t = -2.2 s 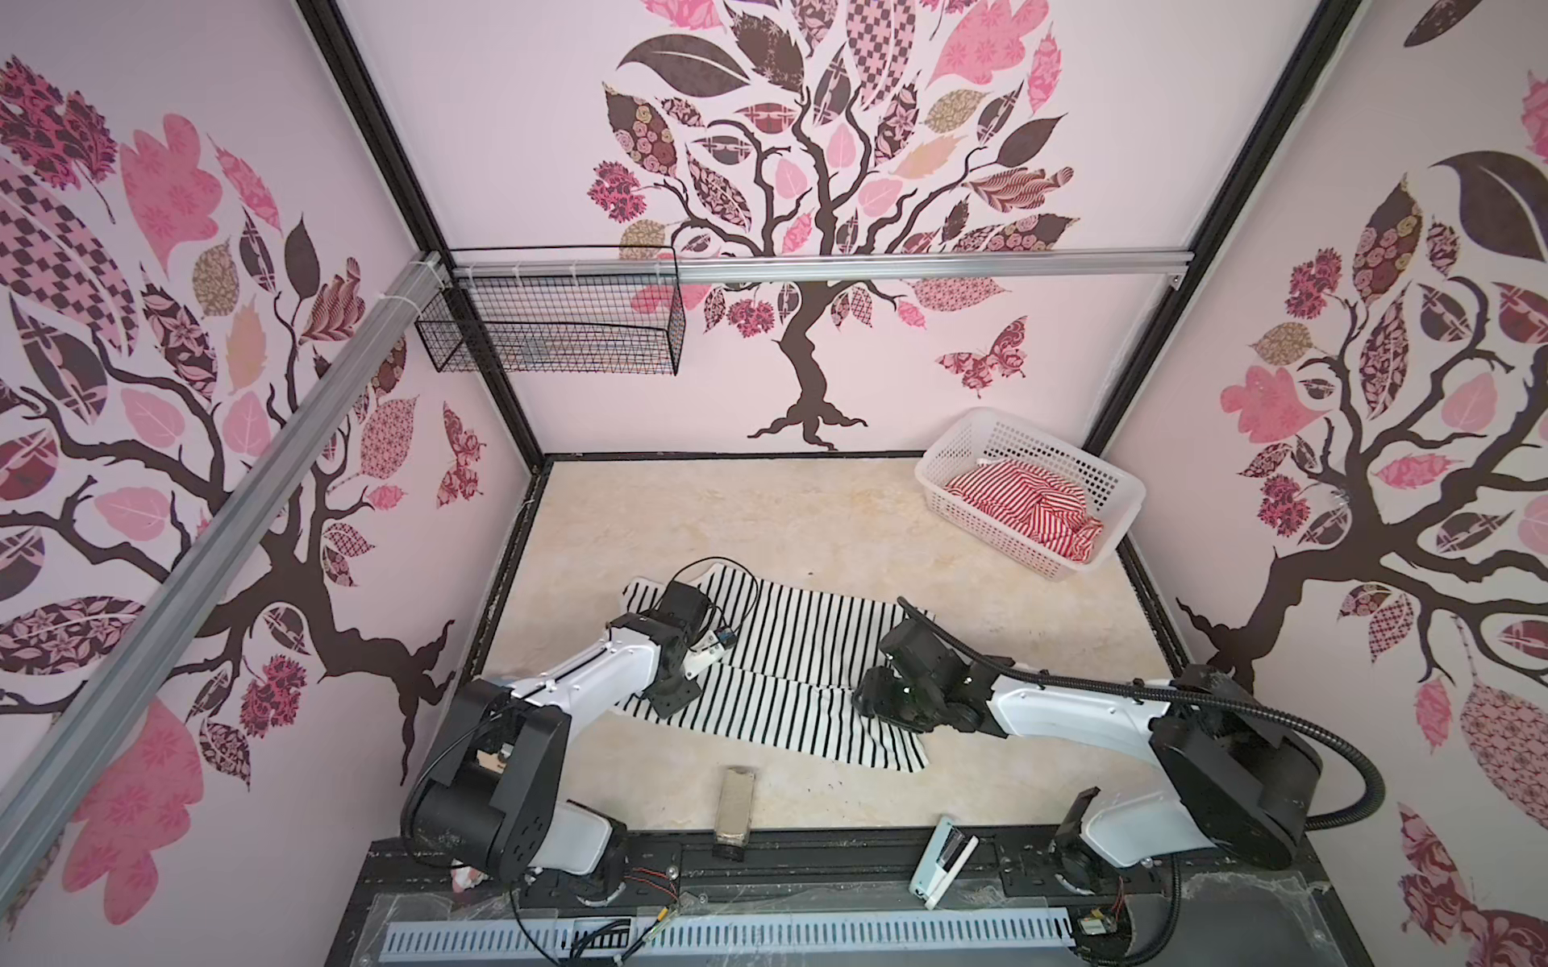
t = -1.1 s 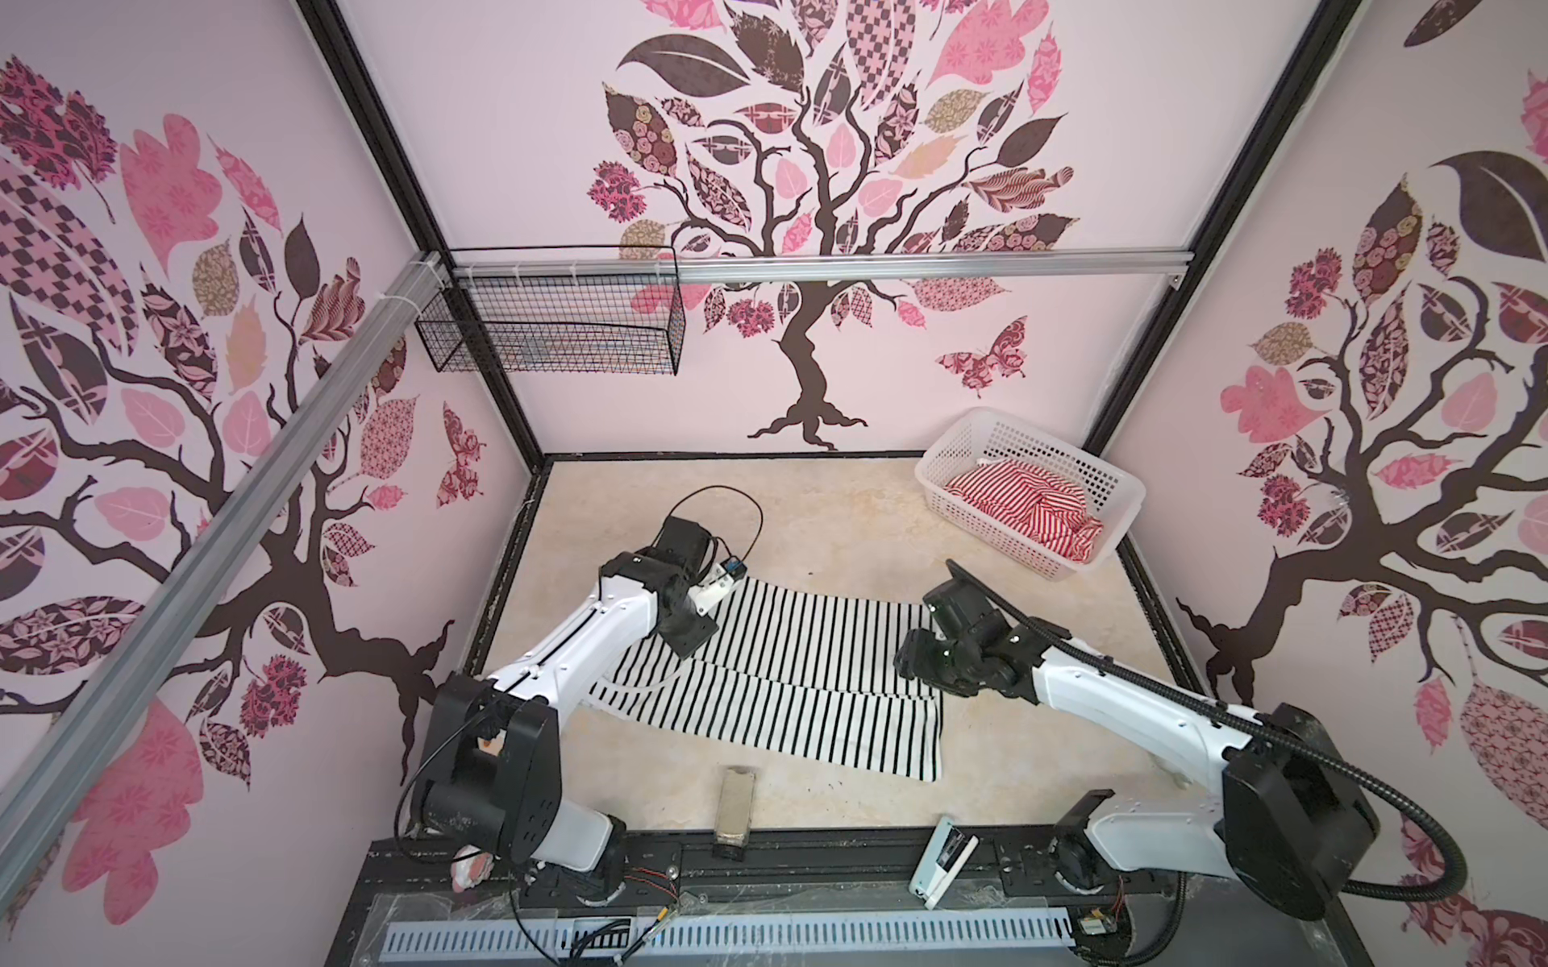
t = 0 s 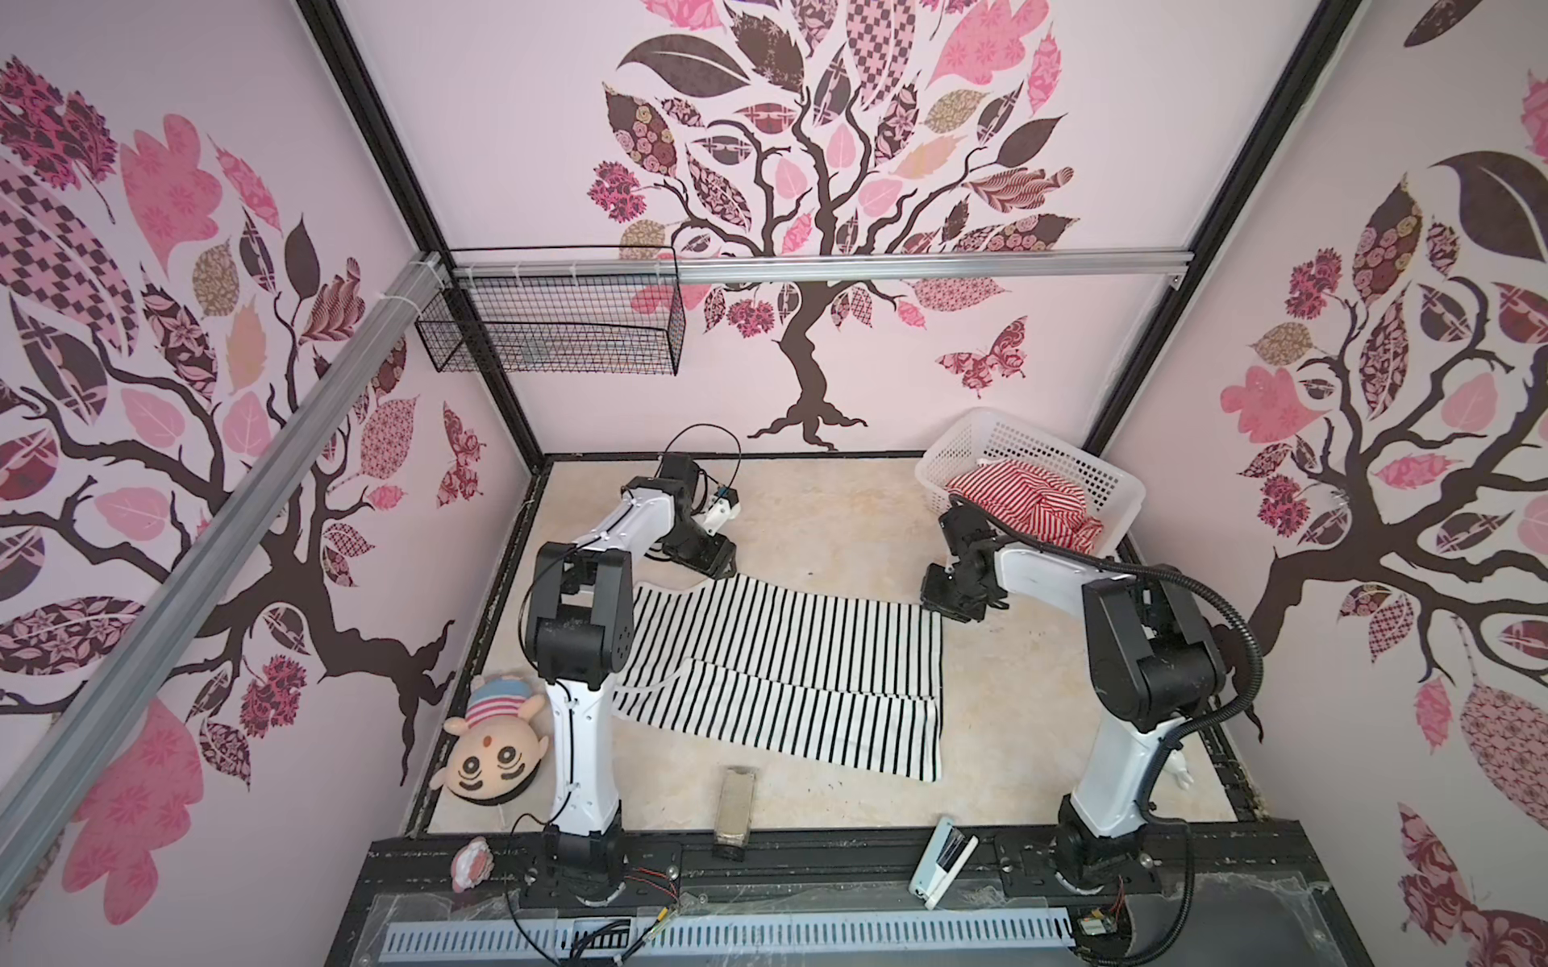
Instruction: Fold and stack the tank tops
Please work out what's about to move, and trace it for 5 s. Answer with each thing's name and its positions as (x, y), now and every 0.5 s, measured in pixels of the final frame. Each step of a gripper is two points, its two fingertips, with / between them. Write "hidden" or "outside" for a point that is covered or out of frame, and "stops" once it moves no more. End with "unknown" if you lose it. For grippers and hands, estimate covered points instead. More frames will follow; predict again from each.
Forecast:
robot's left gripper: (704, 561)/(731, 572) (708, 566)/(734, 575) (711, 558)/(732, 565) (715, 562)/(734, 570) (715, 570)/(728, 576) (717, 566)/(719, 567) (713, 567)/(715, 568) (705, 577)/(707, 578) (698, 605)/(700, 607) (693, 633)/(697, 636) (681, 631)/(697, 642)
robot's right gripper: (924, 605)/(940, 611) (936, 604)/(936, 604) (934, 604)/(935, 604) (935, 604)/(936, 604) (935, 604)/(936, 604) (939, 608)/(939, 608) (945, 602)/(946, 602) (941, 617)/(942, 617) (941, 639)/(942, 639) stops

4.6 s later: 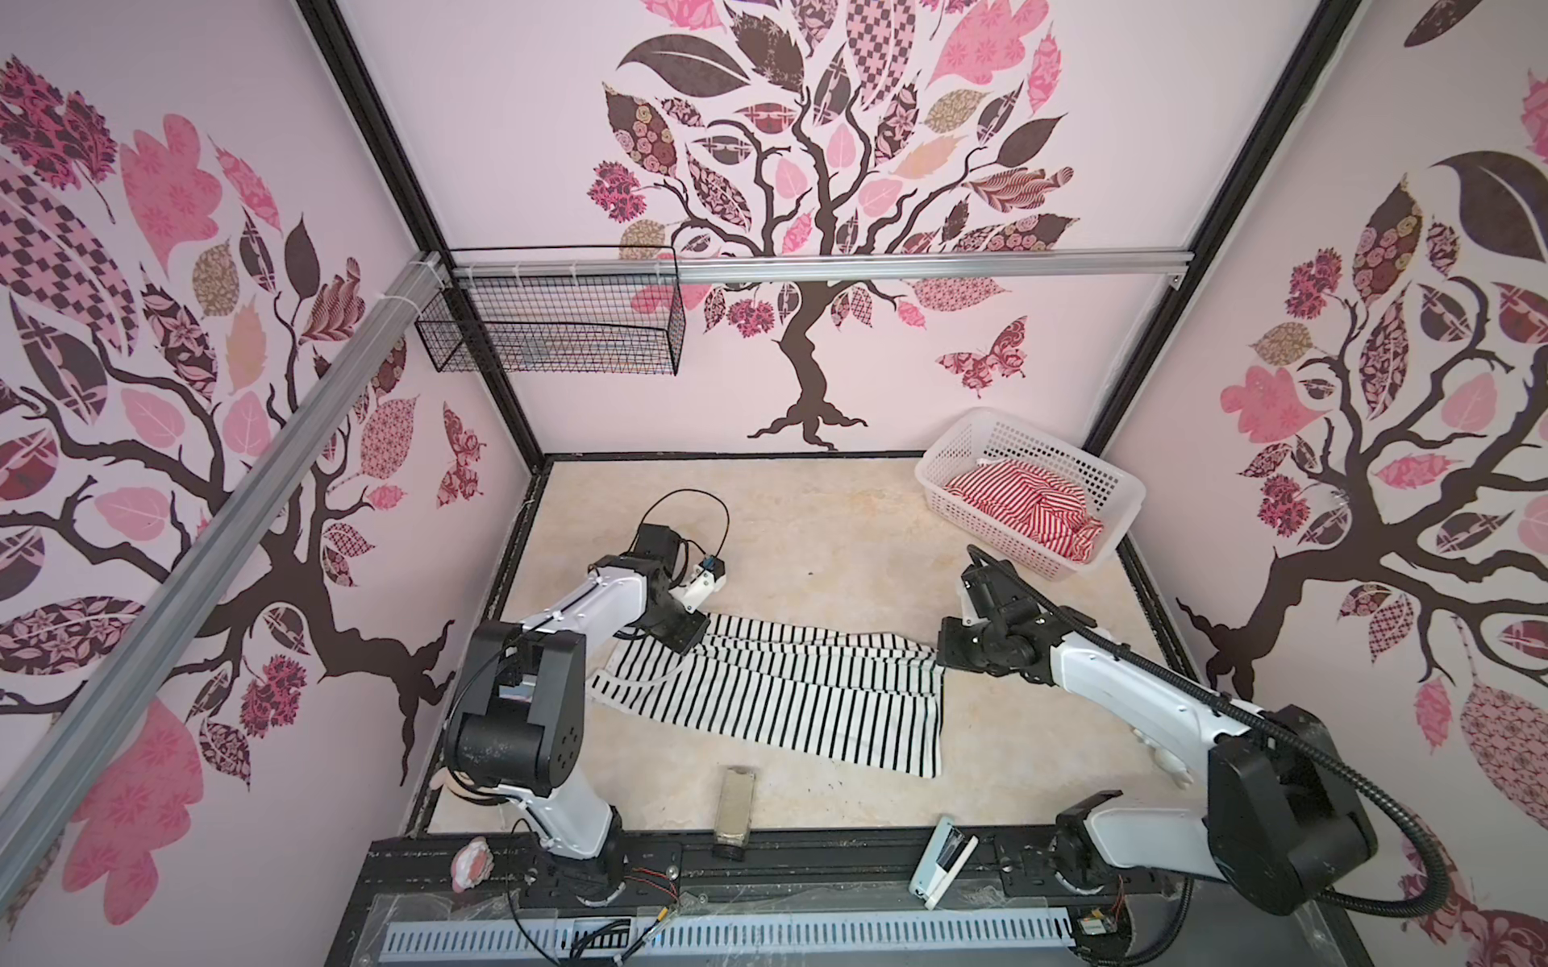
robot's left gripper: (692, 637)/(697, 640) (680, 629)/(697, 641) (712, 622)/(728, 635) (690, 639)/(706, 653) stops
robot's right gripper: (942, 650)/(942, 650) (934, 641)/(946, 644) (900, 658)/(904, 659) (897, 696)/(901, 697) (892, 660)/(901, 662) (896, 653)/(904, 655) (914, 649)/(937, 656) (909, 666)/(929, 674) (912, 656)/(913, 656) (923, 633)/(932, 637) (904, 642)/(908, 644)

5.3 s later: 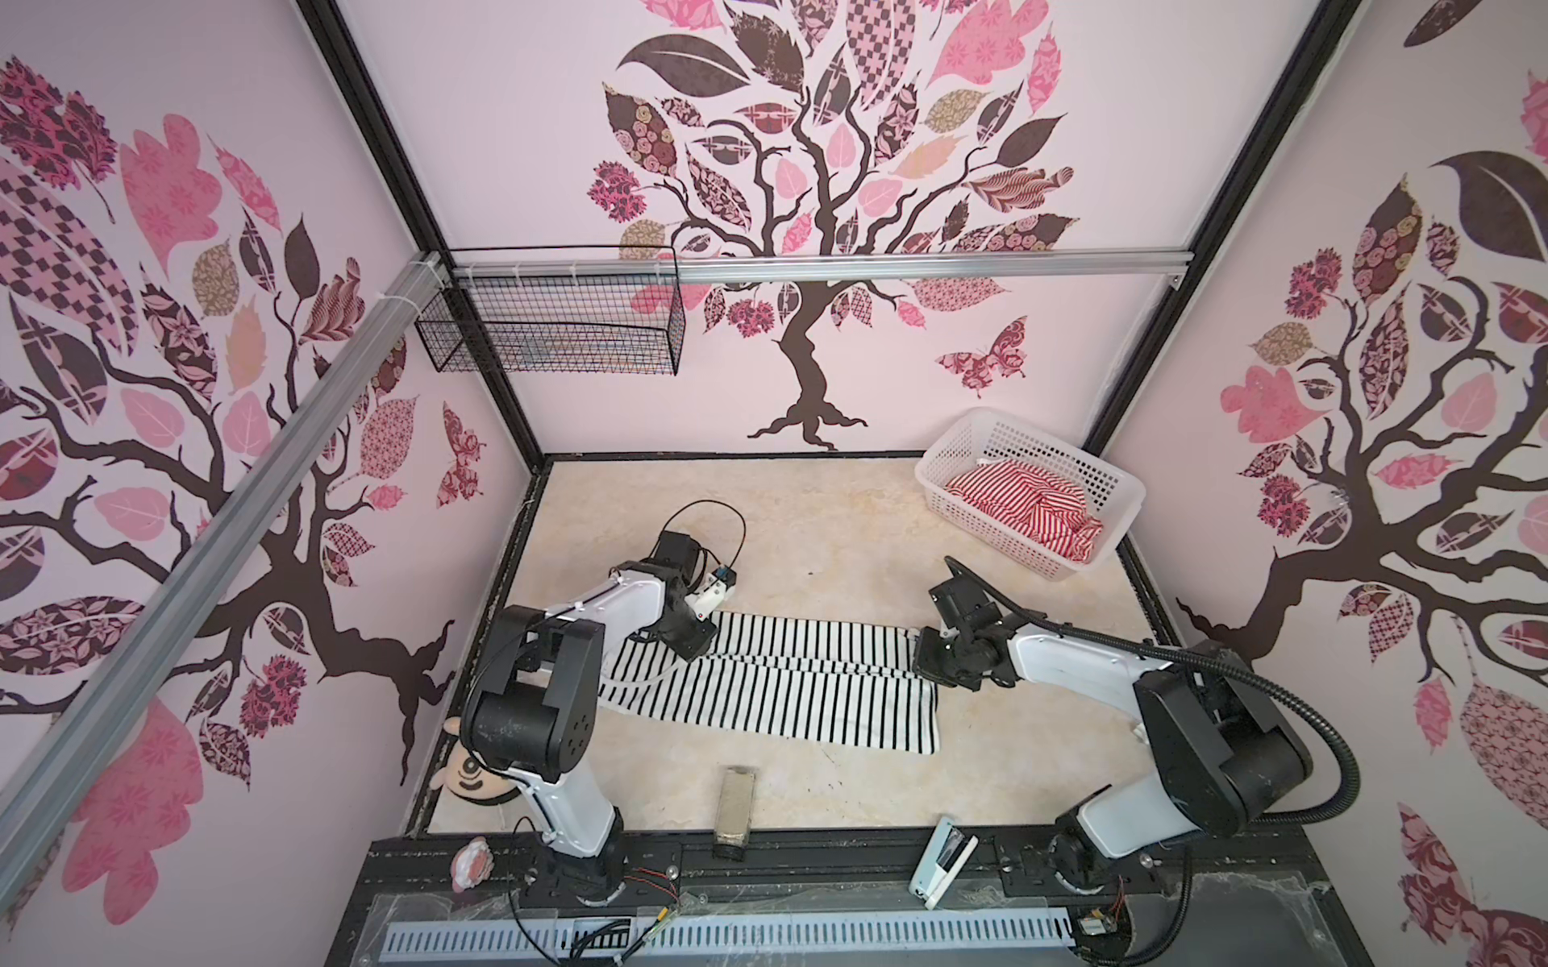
black-and-white striped tank top: (772, 679) (772, 679) (772, 679) (772, 681) (771, 681) (770, 678) (770, 676) (786, 654) (804, 634) stops
robot's left gripper: (687, 637)/(704, 650) (687, 637)/(704, 650) (687, 637)/(704, 650) (687, 638)/(704, 651) (688, 638)/(705, 650) (678, 632)/(696, 645) (655, 620)/(674, 632) (699, 559)/(715, 572) (726, 515)/(744, 527) (723, 577)/(742, 590) (719, 597)/(737, 609)
robot's right gripper: (920, 668)/(922, 669) (913, 623)/(927, 628) (917, 631)/(922, 632) (940, 636)/(940, 636) (941, 624)/(955, 630) (907, 670)/(912, 672) (902, 670)/(909, 673) (903, 672)/(911, 676) (880, 709)/(890, 713) (883, 666)/(896, 669) (886, 692)/(898, 694)

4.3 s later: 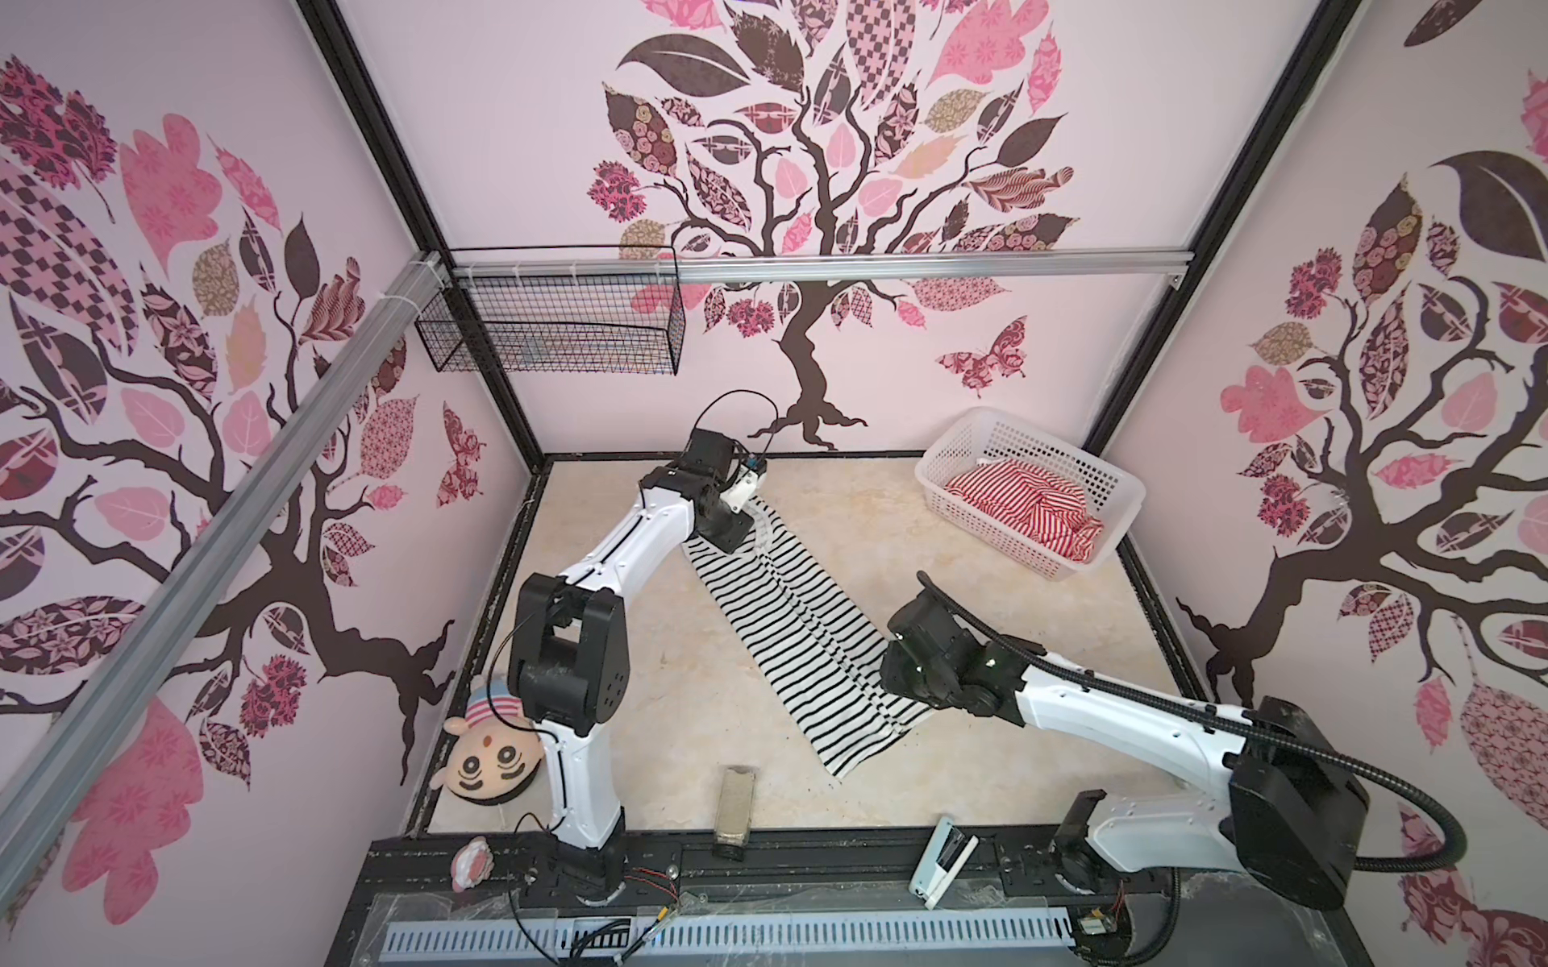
robot's left gripper: (721, 524)/(741, 537) (719, 599)/(737, 611) (737, 560)/(754, 572) (747, 535)/(764, 546) (721, 568)/(740, 584) (729, 648)/(745, 674) (744, 668)/(759, 698) (758, 687)/(769, 722) (770, 708)/(775, 743) (777, 724)/(780, 751) (787, 735)/(787, 739)
robot's right gripper: (881, 670)/(894, 673) (883, 680)/(895, 682) (873, 702)/(884, 705) (842, 709)/(854, 712) (848, 701)/(870, 706) (866, 728)/(898, 736) (865, 732)/(877, 735) (867, 723)/(869, 723) (881, 701)/(883, 702) (884, 702)/(886, 703) (895, 703)/(896, 703)

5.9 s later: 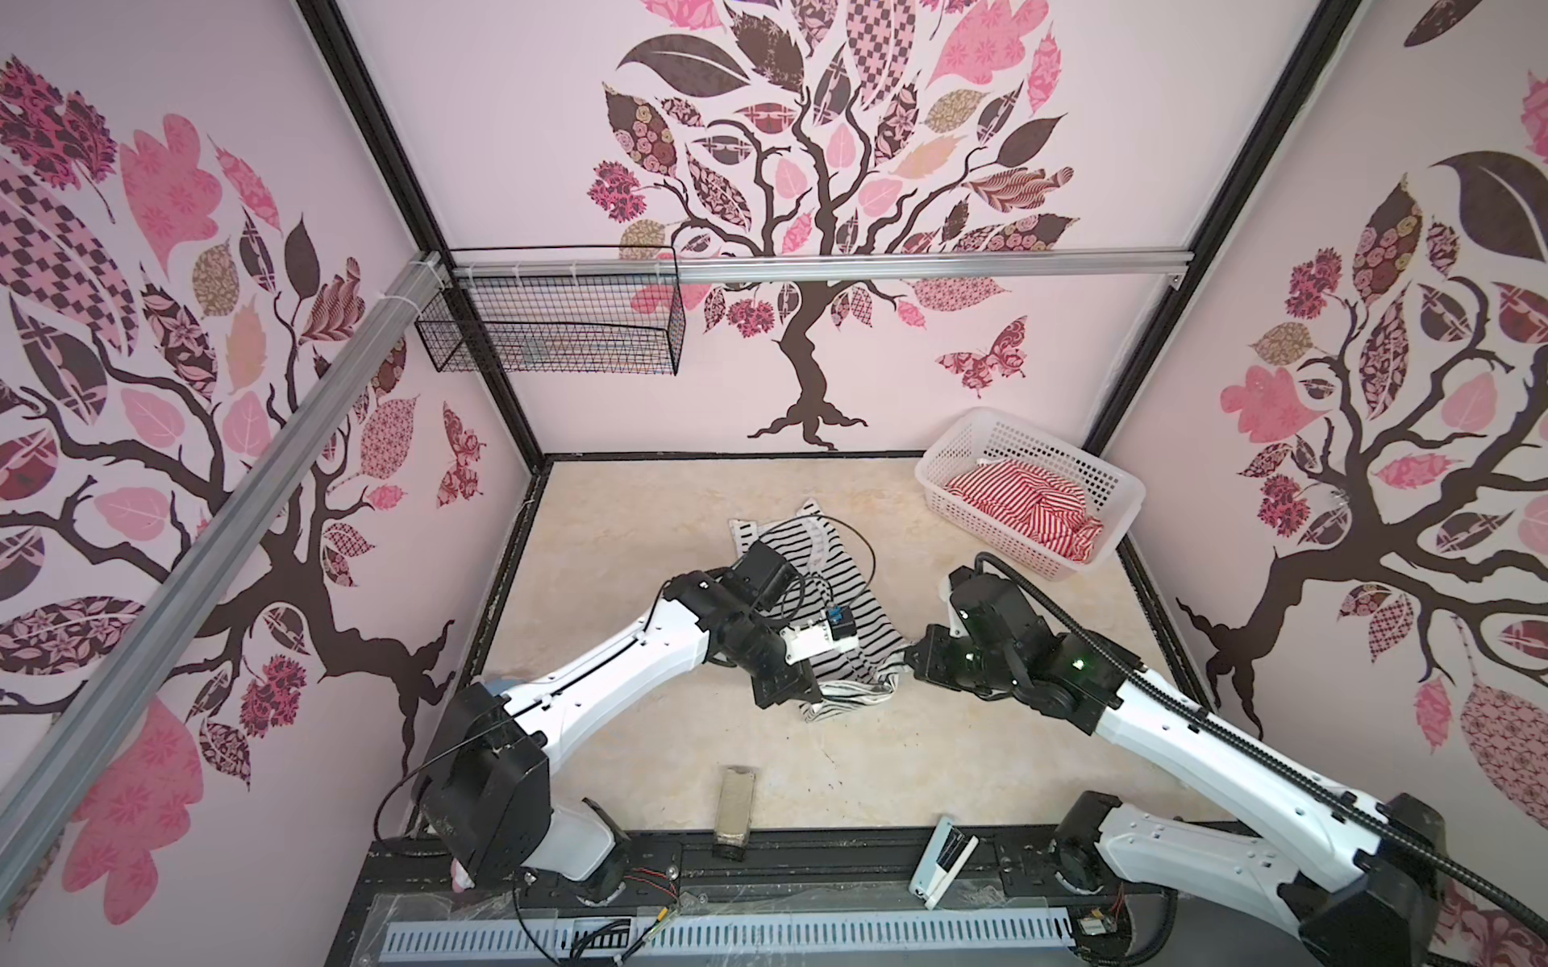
robot's left gripper: (816, 695)/(817, 698) (798, 596)/(800, 598) (776, 600)/(778, 601) (761, 591)/(766, 595) (745, 550)/(760, 560) (793, 592)/(801, 600) (790, 596)/(800, 606) (769, 543)/(781, 553) (827, 551)/(837, 562) (836, 589)/(845, 598) (824, 568)/(833, 578)
robot's right gripper: (906, 656)/(907, 656) (879, 572)/(880, 573) (852, 572)/(854, 572) (840, 565)/(844, 567) (838, 563)/(857, 571) (841, 625)/(846, 626) (854, 642)/(859, 644) (856, 644)/(861, 646) (858, 646)/(863, 648) stops

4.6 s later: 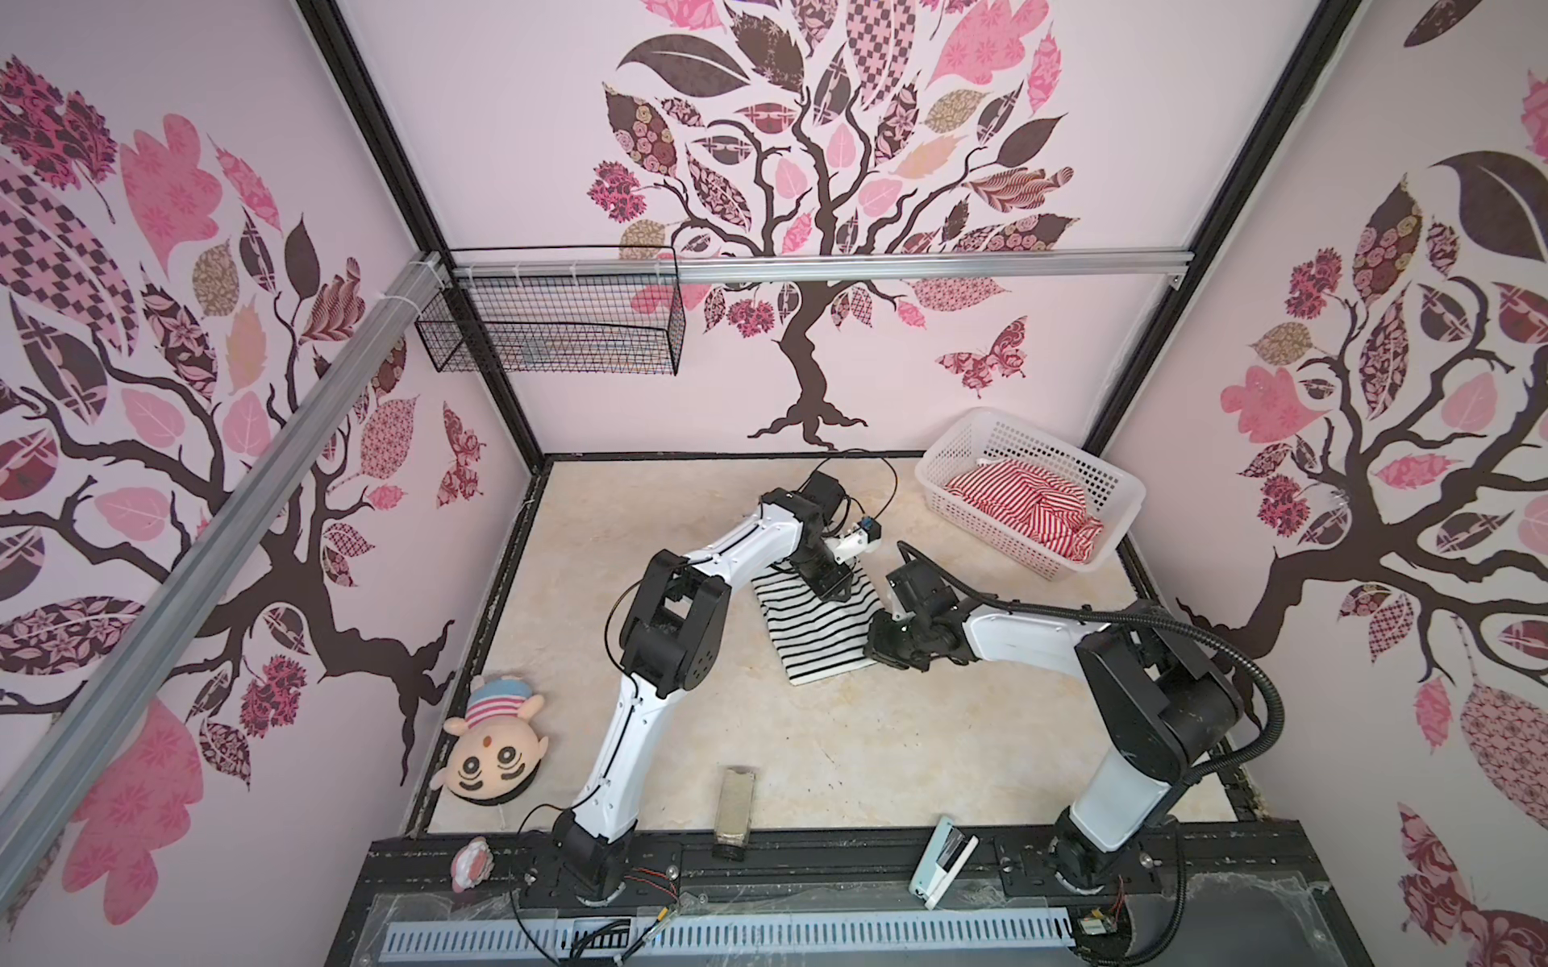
black-and-white striped tank top: (817, 602) (817, 602) (815, 602) (813, 604) (817, 607) (823, 626) (861, 665) stops
robot's left gripper: (836, 588)/(844, 597) (822, 565)/(831, 575) (815, 557)/(824, 567) (801, 543)/(812, 553) (769, 605)/(779, 615) (747, 614)/(756, 625) (758, 623)/(768, 637) (784, 689)/(792, 714) (790, 694)/(798, 719) (811, 726)/(815, 754) (813, 737)/(815, 765)
robot's right gripper: (864, 651)/(869, 653) (865, 653)/(871, 655) (866, 653)/(874, 656) (862, 626)/(872, 630) (873, 624)/(881, 627) (881, 683)/(889, 686) (912, 714)/(936, 728) (924, 743)/(946, 757) (926, 745)/(930, 748) (923, 727)/(923, 727) (923, 723)/(923, 724)

